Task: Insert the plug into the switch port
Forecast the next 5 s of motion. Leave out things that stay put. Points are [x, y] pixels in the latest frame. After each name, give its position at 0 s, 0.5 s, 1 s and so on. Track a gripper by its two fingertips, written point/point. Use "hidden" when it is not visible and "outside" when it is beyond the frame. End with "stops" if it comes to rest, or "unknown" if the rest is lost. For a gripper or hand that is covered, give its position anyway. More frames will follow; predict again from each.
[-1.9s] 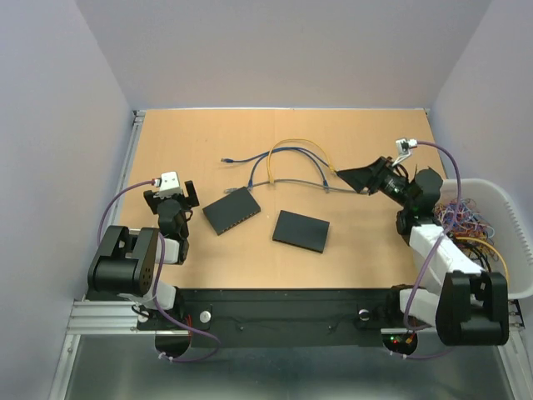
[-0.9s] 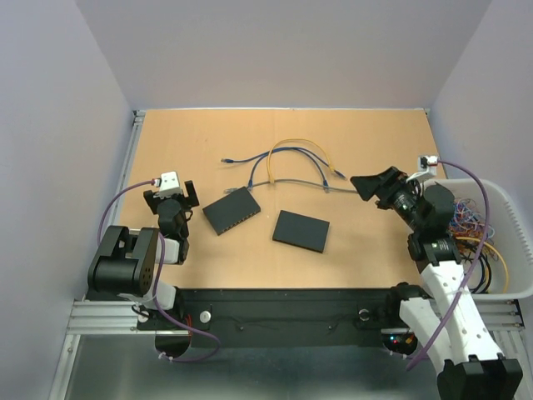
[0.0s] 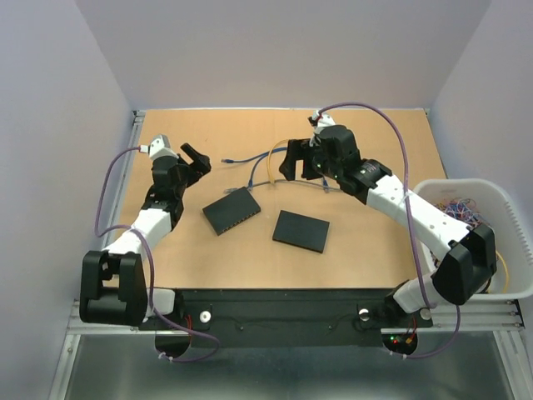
blue ethernet cable: [285, 157] [285, 157] [285, 157] [285, 157] [285, 157] [284, 156] [280, 168] [279, 176] [279, 181] [283, 186] [296, 180]
blue ethernet cable: [288, 162] [288, 162] [288, 162] [288, 162] [288, 162] [283, 164] [279, 176] [275, 185] [274, 190] [276, 198] [277, 208]
yellow ethernet cable: [297, 155] [297, 155] [297, 155] [297, 155] [297, 155] [299, 156] [303, 165] [304, 168] [305, 173] [308, 179] [312, 184]
robot's left gripper: [187, 169]/[206, 157] [215, 173]/[228, 164] [219, 164]/[229, 156] [223, 158]/[228, 153] [228, 158]/[229, 156] [221, 145]/[223, 143] [212, 167]/[214, 165] [214, 185]/[216, 184] [217, 192]/[219, 191] [222, 195]/[224, 194] [209, 192]/[218, 193]
robot's right gripper: [282, 168]/[307, 165] [299, 201]/[322, 198] [303, 202]/[326, 199] [303, 204]/[326, 202] [304, 208]/[327, 205] [286, 203]/[311, 196] [243, 213]/[265, 191] [225, 208]/[245, 184] [216, 197]/[229, 180] [222, 204]/[223, 202] [237, 187]/[237, 185]

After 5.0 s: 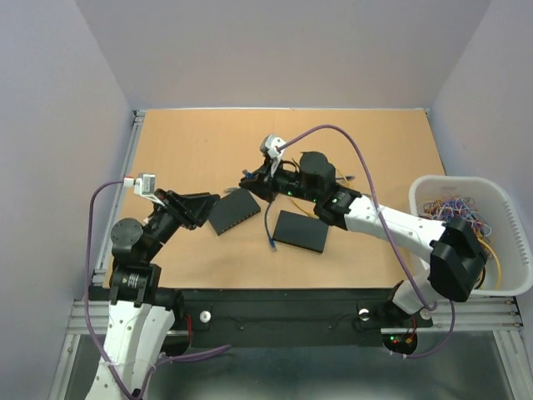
blue ethernet cable: [296, 180] [291, 185] [289, 187] [287, 190] [283, 191] [281, 191] [281, 191] [281, 191] [280, 195] stops
robot's left gripper: [209, 192]/[218, 193] [213, 191]/[222, 197] [216, 191]/[222, 198] [218, 189]/[224, 194] [219, 189]/[222, 192] [217, 189]/[221, 192] [222, 188]/[223, 189] [222, 183]/[223, 183] [209, 183]/[211, 183] [209, 190]/[210, 189] [209, 192]/[211, 191]
robot's right gripper: [237, 187]/[237, 185] [225, 210]/[225, 209] [225, 218]/[224, 217] [221, 216]/[221, 215] [215, 209]/[215, 208] [214, 209]/[214, 208] [215, 209]/[214, 208] [214, 206]/[212, 202] [220, 195]/[232, 179] [218, 206]/[225, 196] [214, 199]/[221, 191]

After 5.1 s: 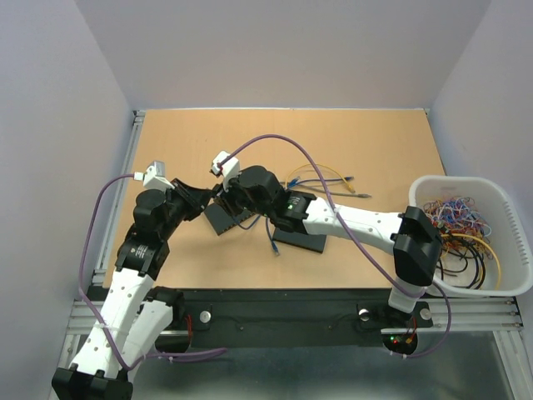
black network switch with ports: [232, 210] [232, 210] [232, 210] [232, 210] [232, 210] [231, 213] [236, 221] [238, 223] stops
flat black box: [301, 231] [301, 231] [301, 231] [301, 231] [309, 231] stops
blue ethernet cable: [281, 198] [281, 198] [281, 199] [290, 203] [302, 206] stops
blue ethernet cable: [277, 212] [277, 212] [277, 212] [282, 204] [292, 204] [293, 204] stops
yellow ethernet cable: [315, 187] [315, 187] [315, 187] [320, 184] [332, 186] stops
robot's left gripper: [209, 192]/[211, 191] [209, 192]/[210, 191] [209, 196]/[214, 193] [204, 195]/[216, 188] [207, 188]/[216, 182] [215, 198]/[220, 194] [220, 209]/[225, 205] stops
robot's right gripper: [215, 198]/[220, 192] [213, 198]/[215, 195] [214, 205]/[216, 202] [234, 217]/[236, 215] [251, 238]/[253, 237] [247, 243]/[250, 242] [246, 249]/[248, 248] stops

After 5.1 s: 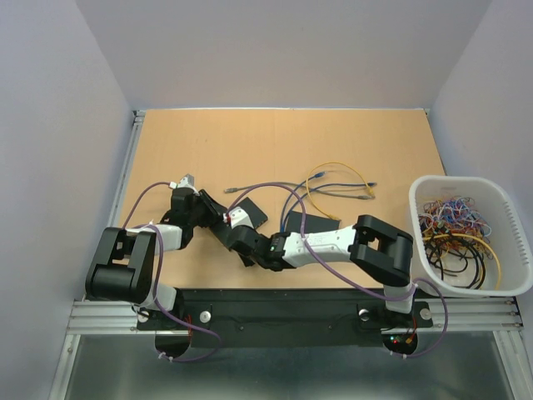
black network switch with ports: [238, 224] [238, 224] [237, 223] [237, 223] [238, 222] [242, 216] [249, 209] [252, 209] [257, 211] stops
flat black box: [311, 231] [311, 231] [311, 231] [311, 231] [311, 231] [313, 231] [321, 230] stops
blue ethernet cable: [302, 209] [302, 209] [301, 209] [301, 209] [302, 209] [305, 207] [311, 203] stops
blue ethernet cable: [292, 208] [293, 209] [295, 210] [295, 210] [295, 210] [298, 205] [303, 198] stops
robot's left gripper: [221, 212]/[226, 209] [221, 212]/[226, 208] [221, 211]/[226, 207] [221, 210]/[227, 207] [223, 210]/[228, 206] [226, 207]/[231, 203] [232, 206]/[237, 202] [237, 204]/[241, 201] [242, 205]/[246, 203] stops
robot's right gripper: [243, 251]/[246, 249] [243, 250]/[245, 248] [240, 251]/[242, 249] [241, 249]/[243, 248] [242, 248]/[245, 246] [253, 240]/[255, 238] [263, 232]/[265, 231] [262, 236]/[264, 234] stops

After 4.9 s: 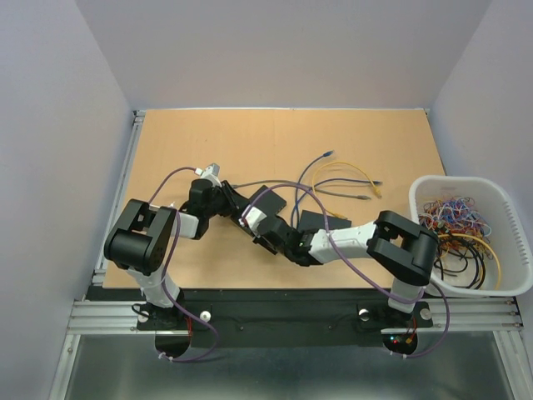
black network switch with ports: [258, 212] [258, 211] [255, 209] [253, 207] [252, 206] [252, 205] [251, 205] [247, 207] [237, 216] [226, 226] [221, 230]
blue ethernet cable: [312, 205] [312, 205] [312, 205] [311, 204] [311, 204] [311, 204] [311, 204] [309, 205] [305, 209] [300, 212] [298, 214]
robot's left gripper: [244, 204]/[248, 202] [244, 201]/[248, 199] [241, 202]/[246, 201] [252, 213]/[256, 211] [259, 222]/[263, 219] [252, 200]/[257, 198] [230, 191]/[235, 188] [226, 194]/[231, 191] [217, 198]/[222, 195] [207, 190]/[214, 187] [202, 195]/[210, 193]
robot's right gripper: [263, 238]/[265, 235] [261, 236]/[263, 233] [261, 234]/[262, 232] [253, 231]/[254, 228] [252, 238]/[263, 224] [251, 225]/[273, 209] [265, 197]/[287, 193] [245, 198]/[264, 194] [228, 219]/[244, 209] [231, 187]/[251, 172] [232, 190]/[249, 174]

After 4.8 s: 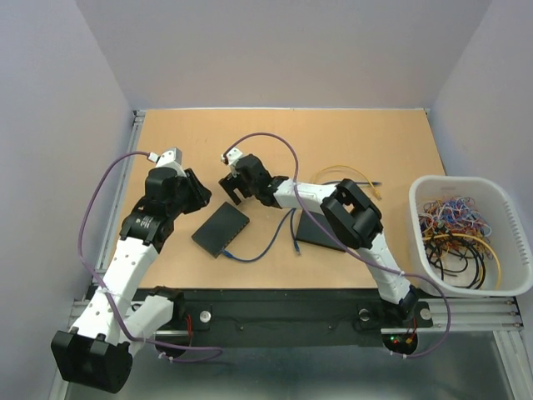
blue ethernet cable: [298, 214] [298, 214] [298, 214] [298, 216] [299, 222] stops
blue ethernet cable: [312, 202] [312, 203] [312, 204] [314, 208] [335, 226] [349, 238] stops
grey ethernet cable: [298, 191] [298, 193] [297, 195] [306, 200] [304, 207] [303, 211] stops
robot's left gripper: [202, 195]/[210, 192] [203, 195]/[211, 193] [203, 195]/[211, 193] [202, 195]/[210, 193] [218, 196]/[224, 193] [231, 188]/[238, 185] [229, 189]/[237, 186] [229, 190]/[236, 186] [232, 186]/[234, 185] stops
robot's right gripper: [233, 192]/[251, 175] [232, 190]/[241, 179] [232, 190]/[234, 188] [242, 191]/[244, 189] [248, 193]/[249, 191] [241, 201]/[243, 199] [239, 201]/[241, 199] [238, 202]/[239, 200] [235, 201]/[237, 199] stops

